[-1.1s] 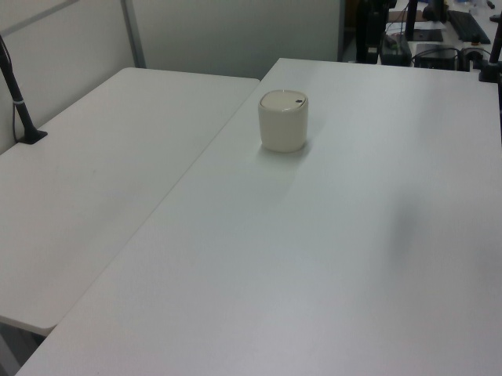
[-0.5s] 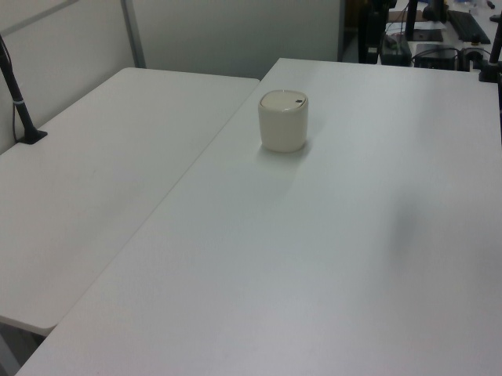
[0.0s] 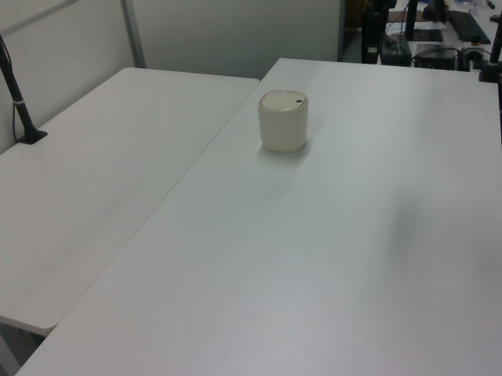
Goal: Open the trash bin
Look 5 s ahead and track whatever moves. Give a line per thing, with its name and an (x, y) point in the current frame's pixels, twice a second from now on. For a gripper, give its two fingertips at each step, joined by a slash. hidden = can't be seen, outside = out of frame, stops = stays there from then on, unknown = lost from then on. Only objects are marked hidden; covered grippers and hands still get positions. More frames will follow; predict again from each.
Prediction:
cream trash bin lid: (283, 100) (283, 100) (283, 100) (283, 100) (283, 100) (283, 100) (283, 100) (275, 90) (269, 81) stops
gripper: (377, 49)/(372, 63) (376, 46)/(375, 60) (364, 46)/(363, 53) (328, 46)/(327, 46) (300, 77)/(300, 78) (295, 91)/(295, 91) (298, 99)/(297, 99) (306, 70)/(305, 70) (356, 45)/(345, 50) (394, 37)/(381, 48) (381, 39)/(368, 51)

